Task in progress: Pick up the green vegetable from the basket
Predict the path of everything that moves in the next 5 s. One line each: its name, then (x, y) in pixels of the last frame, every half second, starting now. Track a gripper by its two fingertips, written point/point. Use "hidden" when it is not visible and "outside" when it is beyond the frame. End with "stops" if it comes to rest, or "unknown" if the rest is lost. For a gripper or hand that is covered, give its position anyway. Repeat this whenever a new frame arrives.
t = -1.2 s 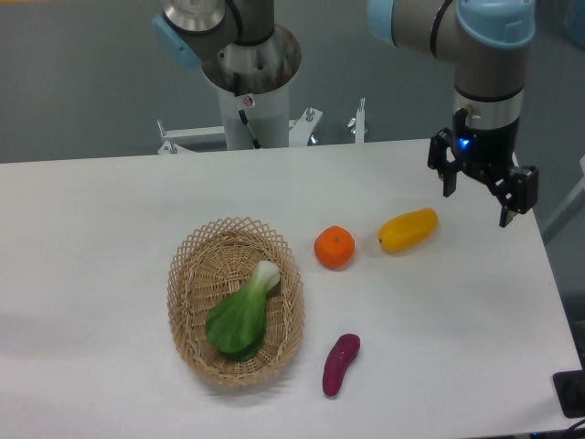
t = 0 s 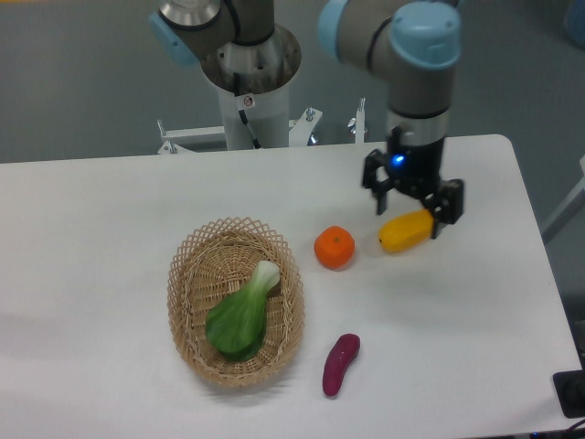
green bok choy: (241, 314) (241, 314) (241, 314) (241, 314) (241, 314) (240, 315) (238, 318) (247, 320) (286, 319) (358, 301) (446, 259)
gripper: (438, 231)/(387, 211) (352, 263)/(300, 245) (290, 277)/(247, 255) (276, 288)/(235, 264) (276, 290)/(236, 267) (269, 296)/(239, 280) (263, 296)/(246, 287) (268, 298)/(251, 289) (301, 294)/(282, 286) (384, 282)/(362, 275) (472, 235)/(449, 227)

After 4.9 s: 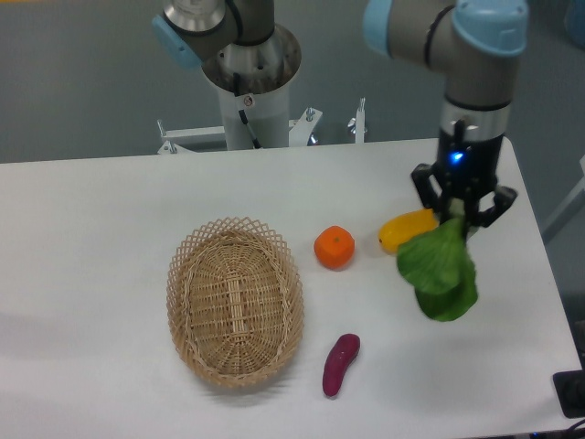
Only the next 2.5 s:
green bok choy: (440, 263) (472, 242) (479, 239) stops
gripper: (465, 239)/(442, 231) (504, 216)/(481, 209) stops

